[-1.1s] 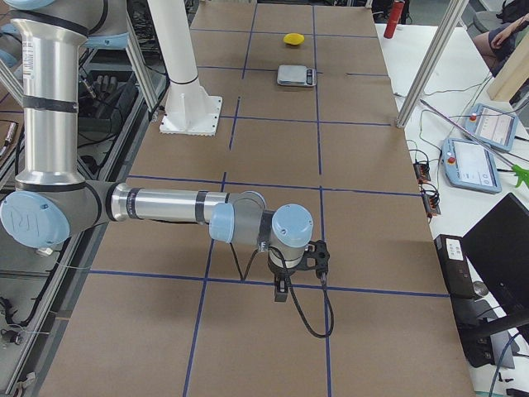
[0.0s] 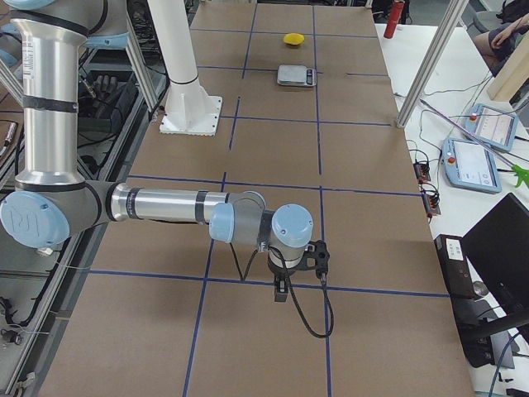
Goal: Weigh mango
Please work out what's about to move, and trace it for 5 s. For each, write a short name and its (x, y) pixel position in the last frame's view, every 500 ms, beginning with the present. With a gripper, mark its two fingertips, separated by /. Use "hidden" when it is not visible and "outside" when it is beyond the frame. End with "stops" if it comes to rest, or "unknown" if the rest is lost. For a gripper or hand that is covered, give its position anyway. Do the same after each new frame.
yellow mango: (293, 39) (293, 39) (293, 39) (293, 39) (293, 39) (294, 40) (296, 45) (298, 50) (296, 57) (294, 64) (292, 68)
right gripper: outside (299, 17)/(299, 12) (298, 26)/(298, 22) (296, 36)/(296, 31) (294, 41)/(294, 37) (294, 44)/(294, 39) (296, 49)/(296, 44) (298, 54)/(298, 50) (296, 60)/(296, 56) (294, 67)/(294, 62) (293, 69)/(293, 64)

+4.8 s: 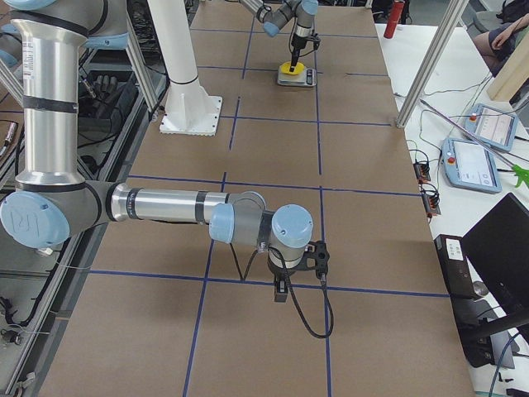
right gripper: (292, 71)/(292, 66) (295, 65)/(295, 60) (298, 54)/(298, 49) (298, 34)/(298, 30) (299, 16)/(299, 12) outside outside outside outside outside outside

